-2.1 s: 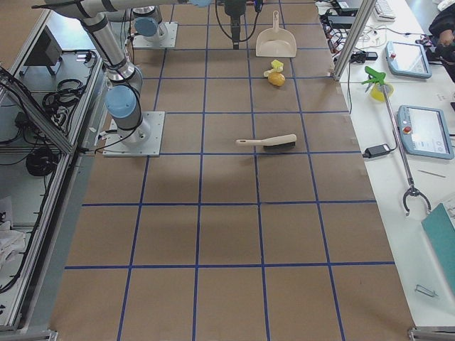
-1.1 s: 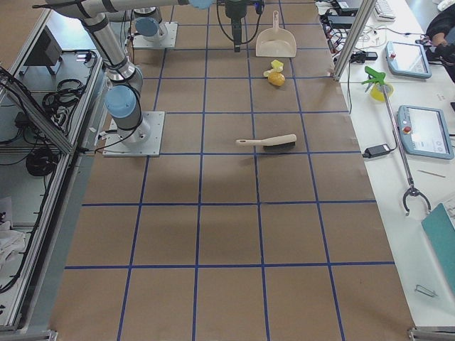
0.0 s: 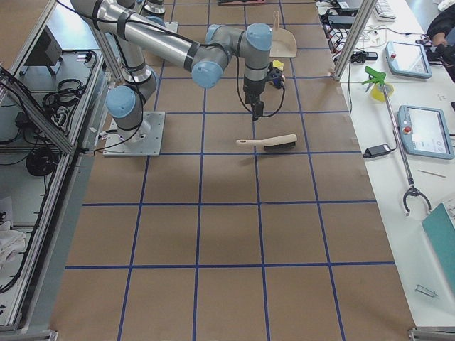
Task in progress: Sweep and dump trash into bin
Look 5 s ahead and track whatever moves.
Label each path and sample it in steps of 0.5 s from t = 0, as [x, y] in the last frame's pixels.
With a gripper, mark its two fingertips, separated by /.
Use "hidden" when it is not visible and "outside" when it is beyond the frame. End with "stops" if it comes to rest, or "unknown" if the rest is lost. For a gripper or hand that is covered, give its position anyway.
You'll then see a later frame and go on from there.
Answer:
beige hand brush: [271, 143] [271, 143] [271, 143] [271, 143] [271, 143] [273, 139] [275, 134] [271, 116] [268, 97] [263, 86] [260, 82]
robot's left gripper: outside/[262, 3] [278, 4]/[265, 9] [281, 17]/[268, 20] [282, 23]/[269, 25] [280, 25]/[271, 26] stops
robot's right gripper: [248, 104]/[255, 119] [251, 120]/[259, 135] [250, 131]/[258, 146] [245, 134]/[252, 150] [244, 137]/[250, 151] [245, 143]/[247, 147] [250, 137]/[252, 142] [254, 111]/[255, 116] [248, 89]/[247, 93] [240, 79]/[239, 82] [239, 76]/[238, 80]

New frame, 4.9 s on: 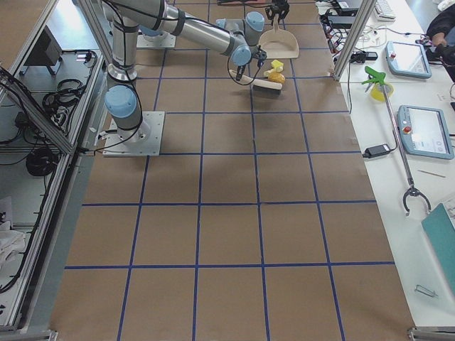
beige hand brush: [259, 83] [263, 78] [266, 68] [269, 58] [268, 51] [267, 44] [267, 44] [269, 45] [277, 53] [284, 57] [290, 59]
yellow sponge piece: [277, 65] [277, 65] [274, 58] [271, 51] hidden hidden hidden hidden [267, 44] hidden hidden
orange potato-like lump: [277, 79] [278, 76] [283, 69] [289, 60] [291, 58] stops
pale yellow scrap: [269, 72] [270, 72] [275, 63] [279, 53] [277, 55] [275, 56] [275, 56] [275, 56] hidden hidden hidden
robot's right gripper: [239, 77]/[238, 80] [243, 71]/[242, 75] [246, 63]/[245, 66] [249, 53]/[248, 56] [247, 42]/[246, 46] [247, 35]/[246, 39] [247, 31]/[246, 35] [246, 36]/[245, 40] [252, 49]/[251, 52] [260, 58]/[260, 62] [270, 60]/[269, 64]

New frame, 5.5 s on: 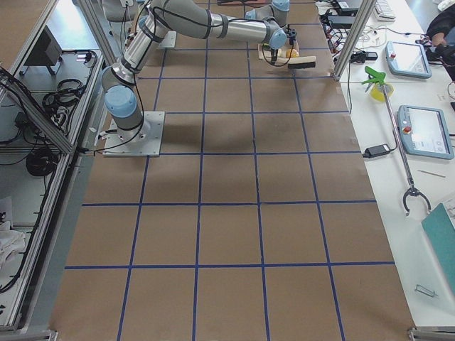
beige hand brush: [296, 62] [289, 58] [282, 53] [275, 49] [279, 53] [284, 58] [285, 74] [284, 102] [283, 129] [281, 141] [280, 144]
orange potato-like lump: [292, 55] [289, 51] [286, 48] [283, 44] [284, 40] [284, 37] hidden hidden hidden hidden hidden
robot's left gripper: [277, 27]/[272, 27] [277, 27]/[272, 27] [277, 27]/[272, 27] [277, 27]/[272, 27] [277, 27]/[272, 27] [276, 24]/[271, 25] [275, 13]/[270, 14] outside outside outside outside
robot's right gripper: [273, 61]/[273, 64] [269, 57]/[269, 60] [261, 53]/[261, 56] [254, 45]/[254, 49] [256, 40]/[255, 43] [261, 45]/[261, 49] [261, 71]/[261, 74] [258, 105]/[258, 109] [257, 133]/[258, 138] [256, 143]/[256, 148] [255, 141]/[256, 145]

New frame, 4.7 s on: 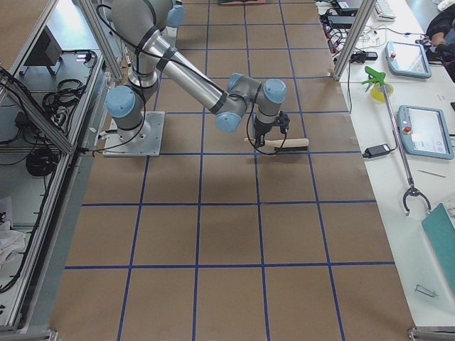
robot's left gripper: outside outside outside outside outside outside outside [278, 13]/[273, 13] [279, 21]/[274, 21] [277, 26]/[272, 25] [283, 18]/[273, 17]
robot's right gripper: [256, 143]/[256, 147] [255, 140]/[255, 145] [254, 140]/[254, 145] [255, 138]/[255, 148] [257, 127]/[258, 144] [252, 96]/[253, 113] [254, 67]/[256, 83] [249, 53]/[252, 67] [247, 51]/[250, 64] stops

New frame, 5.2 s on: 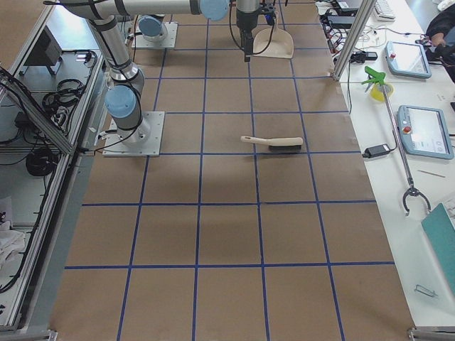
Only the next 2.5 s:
robot's left gripper: [285, 9]/[274, 9] outside outside outside outside outside

